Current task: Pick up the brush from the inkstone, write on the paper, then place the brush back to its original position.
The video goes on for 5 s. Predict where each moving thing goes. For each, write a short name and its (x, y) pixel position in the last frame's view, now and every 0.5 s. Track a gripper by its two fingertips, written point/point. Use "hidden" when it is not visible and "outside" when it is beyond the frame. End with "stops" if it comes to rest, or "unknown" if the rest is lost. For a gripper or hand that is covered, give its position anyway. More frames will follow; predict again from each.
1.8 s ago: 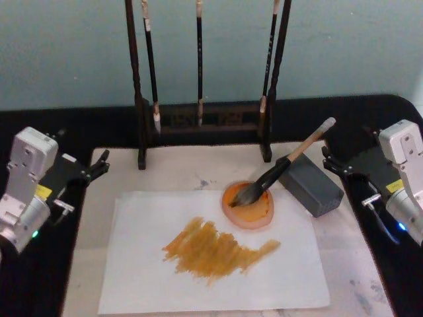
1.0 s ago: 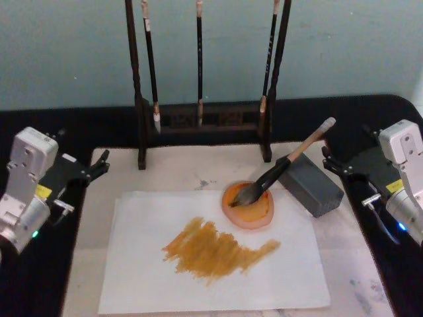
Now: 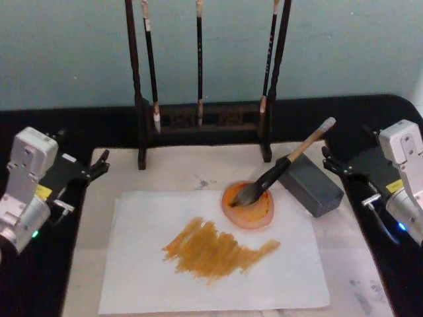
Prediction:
robot's right gripper: (324, 147)/(362, 125) (324, 147)/(362, 125) (326, 146)/(365, 127) (347, 139)/(377, 144) (337, 134)/(353, 152) (322, 125)/(334, 146) (313, 117)/(325, 139) (311, 115)/(323, 137) (313, 118)/(321, 134) (316, 124)/(319, 130) (317, 125)/(319, 129)

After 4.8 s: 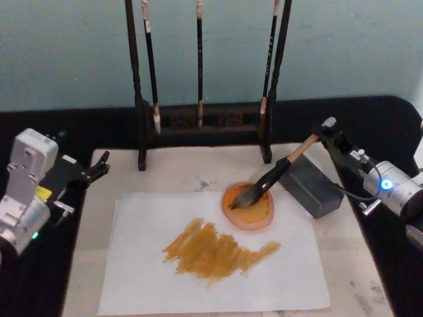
large calligraphy brush with wooden handle: (278, 168) (274, 159) (269, 150) (258, 141) (225, 143) (204, 159) (201, 176) (201, 181) (202, 184) (195, 182) (188, 182)
robot's right gripper: (317, 125)/(319, 129) (317, 125)/(319, 129) (315, 111)/(317, 115) (289, 80)/(293, 83) (224, 74)/(229, 72) (199, 99)/(204, 96) (194, 119)/(199, 115) (192, 127)/(197, 123) (193, 128)/(198, 123) (187, 129)/(192, 124) (169, 127)/(174, 121)

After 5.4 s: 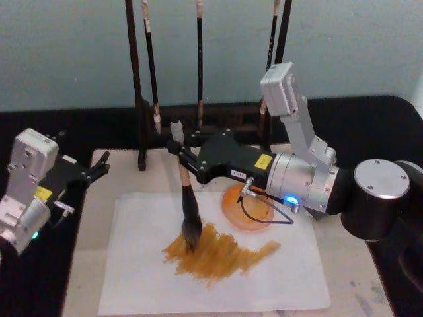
large calligraphy brush with wooden handle: (187, 190) (201, 183) (200, 173) (174, 187) (176, 193) (186, 189) (192, 185) (197, 182) (197, 176) (198, 170) (207, 160)
robot's right gripper: (170, 138)/(174, 132) (183, 133)/(188, 128) (183, 124)/(188, 118) (156, 135)/(161, 128) (155, 147)/(160, 140) (173, 139)/(178, 133) (185, 133)/(190, 127) (182, 130)/(187, 124) (193, 109)/(199, 105) stops

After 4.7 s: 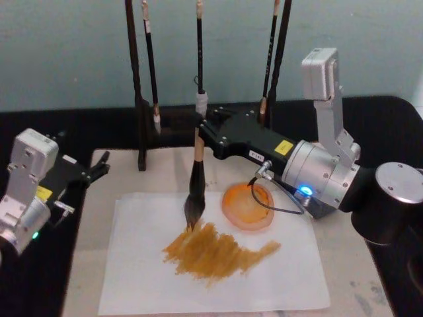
large calligraphy brush with wooden handle: (198, 167) (213, 155) (229, 143) (247, 135) (274, 142) (285, 156) (283, 163) (283, 169) (283, 167) (282, 164) (281, 164)
robot's right gripper: (192, 109)/(197, 104) (197, 103)/(203, 99) (236, 73)/(241, 72) (285, 68)/(289, 71) (317, 91)/(320, 94) (326, 109)/(329, 113) (321, 118)/(324, 122) (323, 122)/(326, 126) (322, 122)/(325, 127) (320, 118)/(323, 122) (318, 119)/(321, 124)

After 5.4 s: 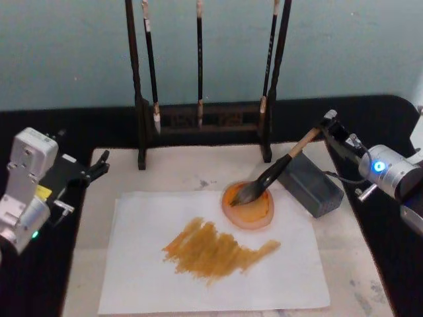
robot's right gripper: (318, 119)/(321, 124) (314, 115)/(323, 127) (310, 109)/(327, 132) (317, 114)/(335, 139) (324, 100)/(359, 111) (296, 117)/(341, 107) (293, 146)/(335, 137) stops

